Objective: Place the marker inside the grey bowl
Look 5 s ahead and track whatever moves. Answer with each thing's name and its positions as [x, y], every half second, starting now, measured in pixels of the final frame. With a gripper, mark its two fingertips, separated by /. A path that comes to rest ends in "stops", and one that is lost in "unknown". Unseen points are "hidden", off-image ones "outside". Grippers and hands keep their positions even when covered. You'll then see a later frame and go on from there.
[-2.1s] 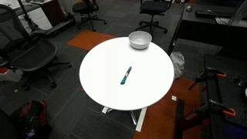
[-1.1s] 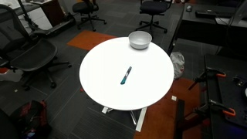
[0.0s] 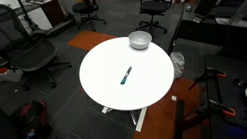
gripper: [200, 19]/[191, 29] [185, 37]/[170, 45] [176, 48]/[159, 53] [173, 48]/[155, 51] [171, 52]/[150, 52] [163, 60]/[142, 58] [153, 64]/[134, 60] [143, 66]/[126, 62] [138, 68]/[121, 64] [137, 71]/[122, 67] [137, 73]/[122, 70]

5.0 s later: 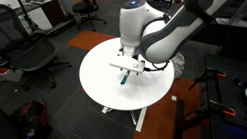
teal marker: [126, 75] [126, 75] [126, 75] [125, 70] [124, 64] [122, 58] [124, 38] [128, 22] [132, 12] [137, 14] [140, 17]
gripper: [137, 73]/[122, 70] [135, 75]/[121, 71] [133, 76]/[122, 73] [128, 75]/[125, 74] [127, 73]/[124, 72] [124, 59]/[121, 58] [126, 38]/[123, 37] [130, 24]/[127, 23] [134, 15]/[131, 14] [138, 15]/[136, 14] [142, 18]/[140, 18]

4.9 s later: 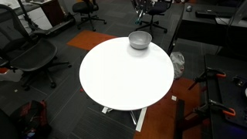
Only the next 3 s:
teal marker: [140, 15] [141, 22] [144, 27] [143, 36] [141, 40] stops
gripper: [141, 17]/[139, 16] [144, 23]/[141, 22] [145, 28]/[143, 27] [147, 31]/[141, 29] [148, 29]/[136, 25] [146, 20]/[133, 15] [147, 11]/[133, 5]

